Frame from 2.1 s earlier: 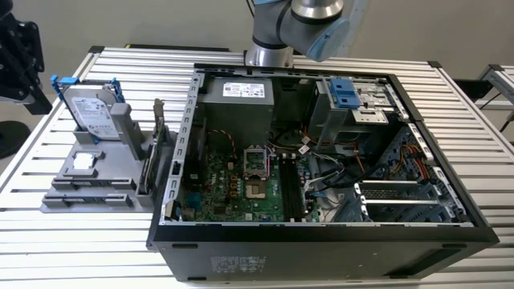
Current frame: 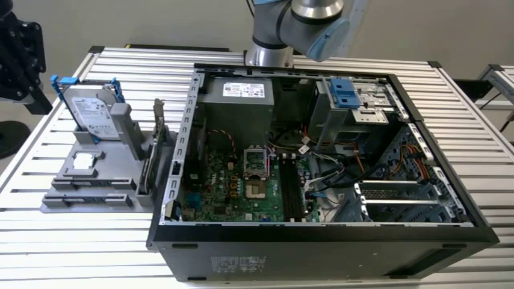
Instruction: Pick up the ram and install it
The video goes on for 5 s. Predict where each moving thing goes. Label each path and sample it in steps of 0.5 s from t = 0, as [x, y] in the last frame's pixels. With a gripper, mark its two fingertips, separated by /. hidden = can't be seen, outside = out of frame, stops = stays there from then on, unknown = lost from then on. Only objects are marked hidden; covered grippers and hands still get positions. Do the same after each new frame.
gripper: [43, 110]/[43, 110] [43, 110]/[43, 110] [19, 126]/[52, 82] [19, 127]/[52, 82] [19, 127]/[52, 82] [20, 127]/[52, 82] [20, 128]/[53, 83] [21, 129]/[53, 84] [22, 130]/[54, 85] [24, 132]/[55, 87] [26, 134]/[57, 89]

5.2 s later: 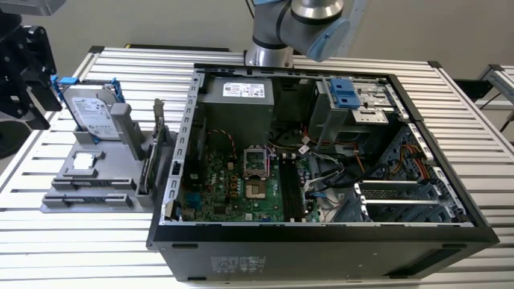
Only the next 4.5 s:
gripper: [26, 134]/[57, 90] [27, 136]/[58, 91] [28, 137]/[59, 93] [29, 138]/[59, 94] [31, 140]/[60, 95] [31, 141]/[61, 96] [32, 142]/[61, 97] stops

